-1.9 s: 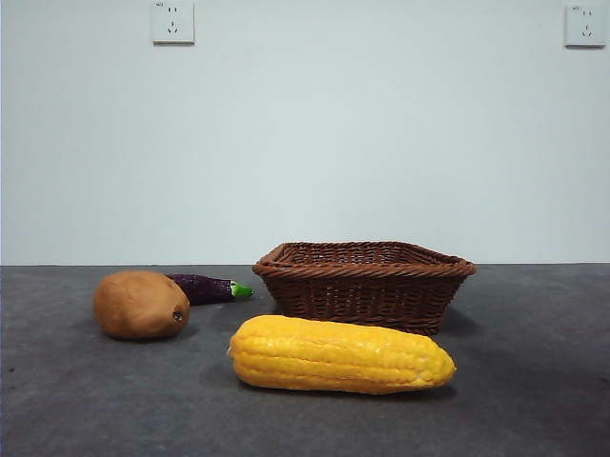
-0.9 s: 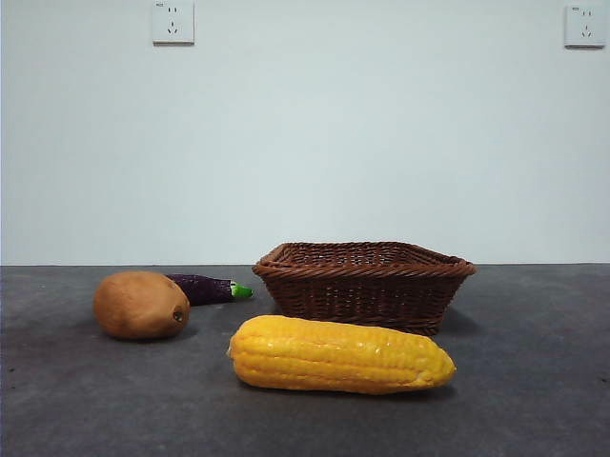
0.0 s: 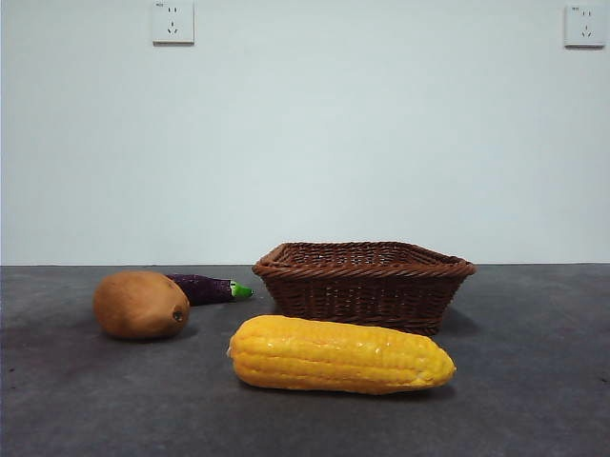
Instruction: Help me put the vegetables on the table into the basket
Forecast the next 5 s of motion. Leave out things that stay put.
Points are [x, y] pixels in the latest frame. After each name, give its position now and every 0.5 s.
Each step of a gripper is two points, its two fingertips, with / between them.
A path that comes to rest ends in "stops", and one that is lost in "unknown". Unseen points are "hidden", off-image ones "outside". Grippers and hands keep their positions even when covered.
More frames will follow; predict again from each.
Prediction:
brown wicker basket: [364, 287] [364, 287] [364, 287] [365, 287] [374, 286] [406, 174] [468, 26] hidden hidden hidden [510, 138]
yellow corn cob: [340, 355] [340, 355] [340, 355] [340, 355] [340, 355] [340, 355] [340, 355] [340, 355] [339, 356] [315, 348] [219, 173]
left gripper: outside outside outside outside outside [71, 66]/[77, 59] [259, 136]/[271, 114] [291, 275]/[307, 280] [295, 351]/[311, 367] [278, 341]/[289, 349] [186, 164]/[197, 165]
right gripper: outside outside [423, 134]/[490, 168] [394, 236]/[456, 257] [408, 263]/[424, 268] [433, 147]/[441, 149] outside outside outside outside [575, 93]/[585, 96]

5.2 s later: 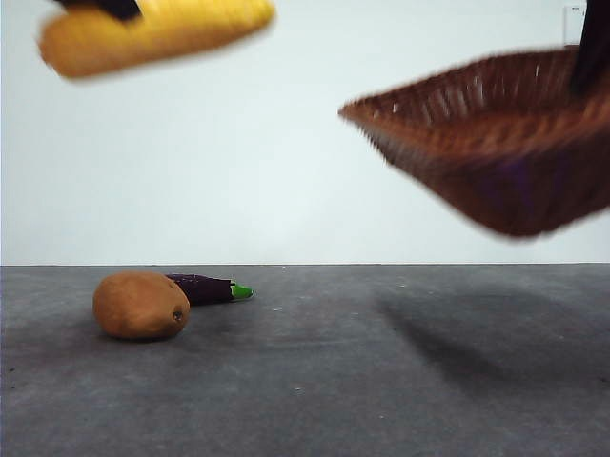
brown wicker basket: [510, 138] [474, 248] [437, 264] [424, 262] [427, 264] [424, 265] [424, 274] [430, 284] [414, 294] [363, 298] [356, 307]
yellow corn cob: [155, 30] [249, 29] [425, 178] [410, 259] [421, 270] [434, 281] [456, 300] [466, 307] [434, 308] [354, 303] [345, 309]
brown potato: [140, 305] [140, 305] [140, 305] [140, 305] [140, 305] [140, 305] [140, 305] [149, 264] [186, 145] [280, 86] [360, 240]
left gripper: [124, 23]/[134, 18] outside [373, 172]/[414, 171] [318, 210]/[374, 213] [152, 95]/[221, 79] [63, 236]/[157, 215] [79, 306]/[182, 287] [104, 272]/[189, 258] [151, 150]/[217, 136] [236, 93]/[312, 73] [312, 246]/[402, 222]
right gripper: [575, 93]/[585, 96] [522, 199]/[533, 202] [472, 211]/[483, 213] [454, 210]/[464, 212] [456, 211]/[466, 212] [454, 207]/[464, 209] [458, 211]/[469, 212] [464, 216]/[475, 217] [450, 226]/[460, 227] [406, 233]/[416, 234] [405, 237]/[415, 238]

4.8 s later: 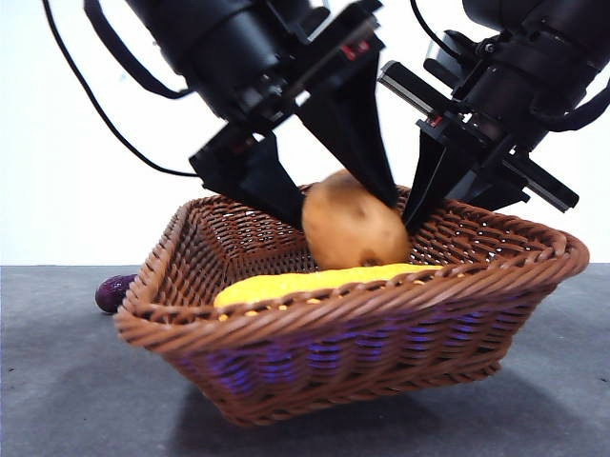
brown wicker basket: [351, 301] [365, 316] [366, 302] [411, 134] [427, 101] [432, 92] [440, 117] [434, 228] [396, 284] [393, 302] [398, 227]
yellow corn cob: [341, 300] [351, 324] [346, 309] [419, 148] hidden hidden hidden hidden hidden [429, 271] hidden
brown potato: [355, 225] [370, 265] [364, 251] [402, 101] [432, 66] [440, 56] [409, 89] [363, 179] [315, 208] [323, 224] [320, 179]
purple eggplant: [172, 292] [172, 292] [172, 292] [172, 292] [172, 292] [170, 294] [136, 202] [180, 19] [286, 134] hidden hidden
left gripper: [307, 228]/[395, 205] [316, 274]/[410, 249] [165, 152]/[234, 126] [115, 193]/[124, 198] [149, 260]/[160, 267] [156, 285]/[166, 291] [124, 193]/[133, 199] outside [286, 143]/[272, 150] [295, 192]/[273, 188] outside
right gripper: [404, 232]/[415, 233] [406, 244]/[416, 245] [404, 233]/[414, 234] [438, 92]/[448, 94] [455, 71]/[466, 73] [460, 65]/[470, 67] [464, 77]/[475, 79] [463, 177]/[475, 179] [425, 194]/[437, 196] [422, 201]/[435, 203] [420, 167]/[431, 169]

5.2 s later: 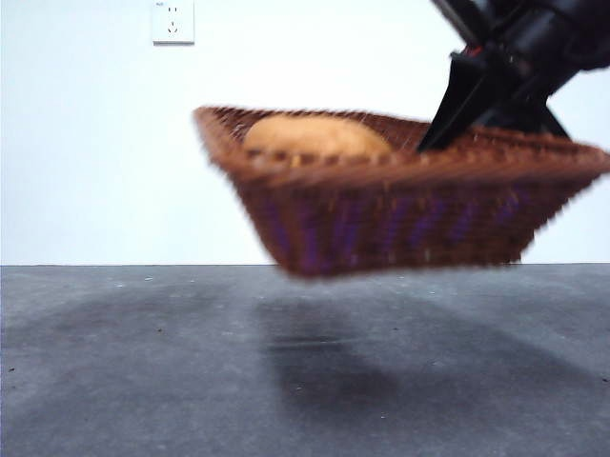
brown wicker basket: [400, 190] [499, 193] [512, 291] [515, 302] stops
brown potato: [317, 157] [451, 174] [479, 274] [479, 282] stops
right gripper: [419, 150]/[430, 152] [534, 161]/[543, 163] [556, 268]/[565, 270] [552, 248]/[576, 257] [536, 174]/[591, 199] outside outside outside outside outside outside

